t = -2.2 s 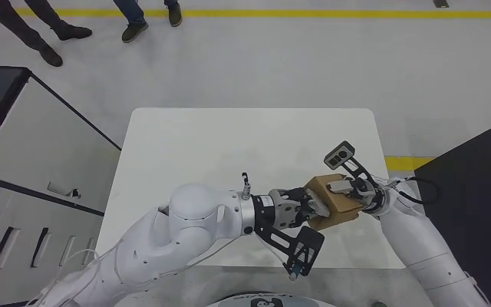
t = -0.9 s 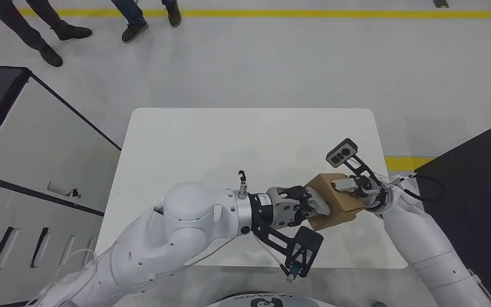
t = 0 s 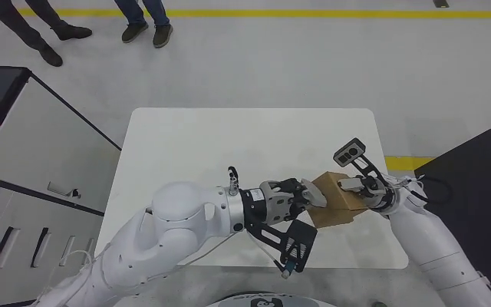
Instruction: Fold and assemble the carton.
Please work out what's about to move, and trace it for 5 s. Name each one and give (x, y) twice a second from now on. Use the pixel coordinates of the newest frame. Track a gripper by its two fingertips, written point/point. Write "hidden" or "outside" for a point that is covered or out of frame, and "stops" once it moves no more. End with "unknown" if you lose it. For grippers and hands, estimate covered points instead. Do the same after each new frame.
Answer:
brown cardboard carton: (336, 200) (345, 191) (344, 183) (345, 176) (339, 158) (327, 155) (315, 152) (301, 154) (281, 157) (274, 160) (267, 166)
robot's left gripper: (325, 194)/(325, 194) (320, 180)/(317, 193) (290, 144)/(293, 211) (266, 140)/(281, 207) (248, 144)/(259, 211) (222, 138)/(233, 201) (208, 141)/(221, 203) stops
robot's right gripper: (335, 189)/(334, 189) (349, 179)/(348, 179) (335, 180)/(335, 180) (328, 178)/(328, 178) (310, 175)/(310, 175) (305, 178)/(306, 177) (289, 176)/(289, 176) (289, 179)/(289, 179) (274, 177)/(274, 176) (268, 180)/(268, 180) (263, 184)/(263, 184)

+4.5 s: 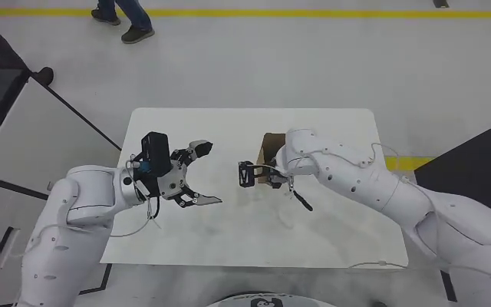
brown cardboard carton: (274, 160) (267, 166) (262, 167) stops
robot's left gripper: (208, 141)/(220, 203) (208, 141)/(220, 203) (208, 141)/(220, 203) (208, 141)/(220, 203) (208, 141)/(220, 203) (208, 141)/(220, 203) (208, 141)/(220, 203) (213, 145)/(226, 203) (232, 151)/(242, 184) (253, 167)/(253, 167) (248, 171)/(248, 171)
robot's right gripper: (268, 180)/(268, 180) (263, 184)/(263, 184) (260, 191)/(259, 177) (255, 195)/(255, 165) (256, 200)/(262, 158) (261, 199)/(275, 154) (279, 191)/(290, 157) (285, 180)/(291, 162) (286, 167)/(292, 162) (282, 167)/(282, 167) (278, 167)/(278, 167)

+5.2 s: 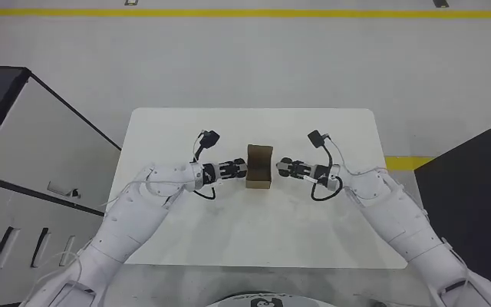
robot's left gripper: (247, 167)/(248, 167) (252, 164)/(252, 164) (256, 167)/(256, 167) stops
robot's right gripper: (276, 166)/(276, 166) (270, 163)/(271, 163) (268, 162)/(268, 162) (265, 162)/(265, 162) (262, 162)/(262, 162) (262, 164)/(262, 164) stops

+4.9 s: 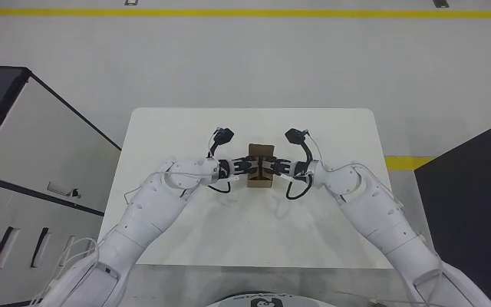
robot's left gripper: (258, 164)/(258, 164) (258, 164)/(258, 164) (257, 166)/(257, 166) (257, 167)/(257, 167) (258, 165)/(260, 164) (243, 167)/(266, 168) (242, 175)/(256, 169) (245, 185)/(259, 176) (249, 187)/(261, 178) (247, 181)/(257, 171) (245, 172)/(253, 160)
robot's right gripper: (262, 165)/(263, 165) (262, 165)/(262, 165) (263, 166)/(263, 166) (262, 166)/(262, 166) (261, 163)/(269, 164) (275, 161)/(285, 164) (289, 156)/(292, 157) (299, 135)/(293, 142) (282, 124)/(278, 134) (270, 128)/(269, 139) (274, 135)/(271, 149)

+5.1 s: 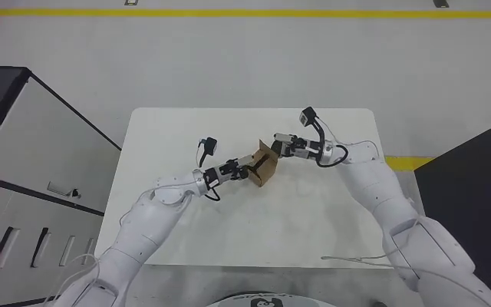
robot's left gripper: (246, 170)/(252, 157) (244, 164)/(248, 149) (238, 165)/(243, 150) (240, 165)/(242, 161) (245, 168)/(245, 168) stops
robot's right gripper: (274, 136)/(272, 150) (277, 140)/(274, 153) (278, 139)/(275, 152) (276, 141)/(276, 151) (270, 140)/(274, 149) (265, 142)/(272, 151) (271, 140)/(282, 147) (270, 145)/(278, 148) (262, 150)/(269, 149) (263, 154)/(266, 153) (260, 157)/(263, 155)

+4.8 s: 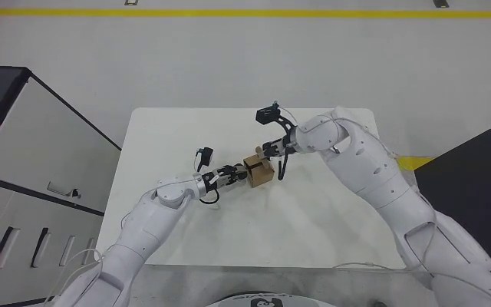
robot's right gripper: (261, 156)/(265, 154) (259, 159)/(260, 158) (255, 162)/(259, 159) (256, 162)/(257, 162) stops

